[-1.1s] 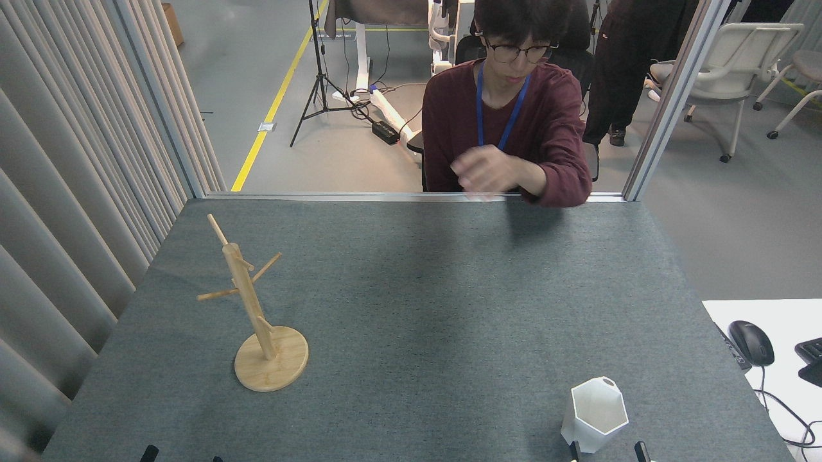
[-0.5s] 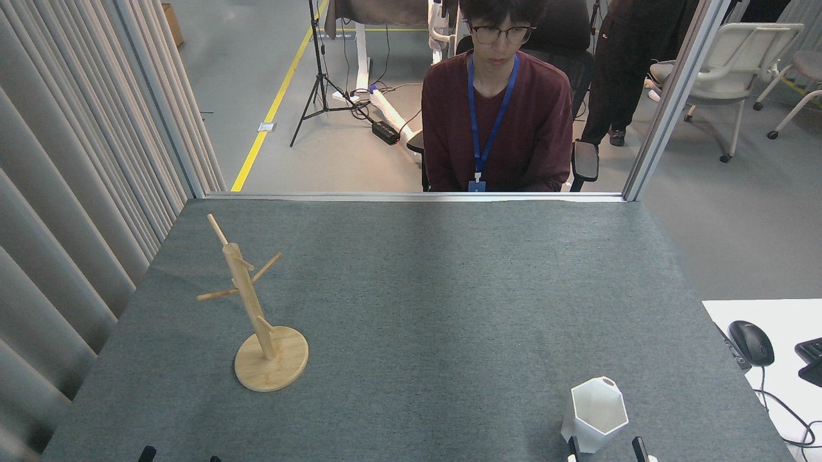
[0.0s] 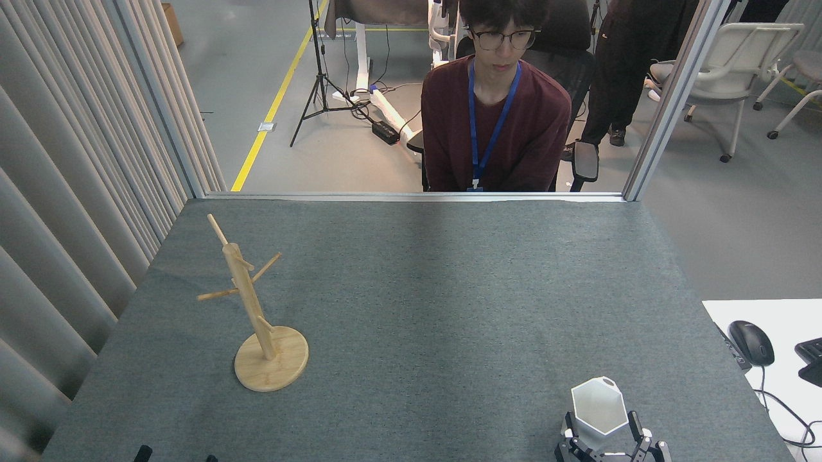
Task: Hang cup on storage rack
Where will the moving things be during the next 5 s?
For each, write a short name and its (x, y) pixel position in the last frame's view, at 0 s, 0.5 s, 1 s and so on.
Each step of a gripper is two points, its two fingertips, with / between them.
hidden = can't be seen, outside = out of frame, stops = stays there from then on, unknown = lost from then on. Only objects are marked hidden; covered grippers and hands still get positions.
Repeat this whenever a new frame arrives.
white hexagonal cup: (595, 415) (581, 392) (486, 351) (401, 359) (375, 381) (370, 395) (362, 406) (363, 404) (343, 401) (257, 390) (182, 370)
robot's left gripper: (151, 444)/(211, 452) (191, 430)/(248, 445) (346, 400)/(395, 437) (361, 404)/(409, 444) (358, 398)/(405, 436) (358, 390)/(406, 428) (379, 392)/(393, 403) (377, 390)/(390, 400) (363, 392)/(377, 402) (258, 370)/(273, 375) (188, 348)/(205, 352)
robot's right gripper: (624, 409)/(571, 411) (612, 387)/(578, 389) (488, 337)/(453, 346) (407, 352)/(371, 370) (389, 372)/(352, 393) (381, 386)/(344, 409) (375, 400)/(339, 424) (392, 397)/(332, 437) (453, 335)/(388, 356) (598, 423)/(540, 422) (596, 423)/(537, 426)

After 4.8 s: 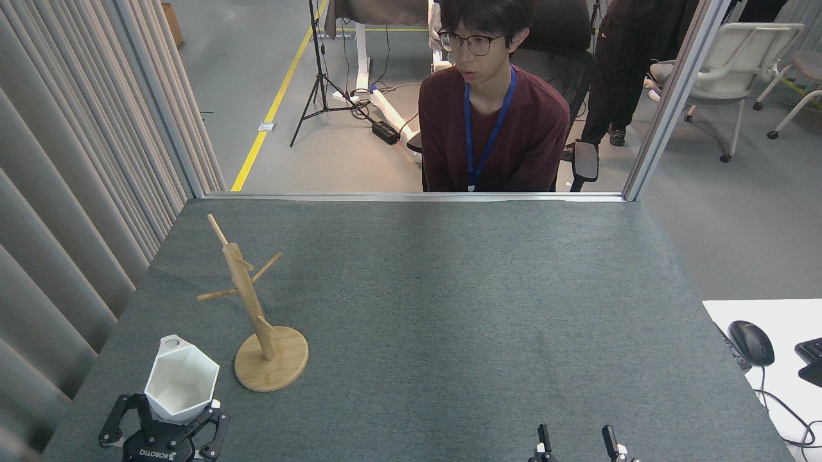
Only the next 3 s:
white hexagonal cup: (181, 380) (185, 351) (193, 330) (209, 327) (220, 324) (227, 326) (232, 326)
robot's left gripper: (186, 365)/(202, 368) (187, 328)/(203, 333) (186, 316)/(202, 320) (209, 313)/(224, 319) (188, 312)/(240, 334) (179, 358)/(233, 380) (160, 406)/(221, 418)

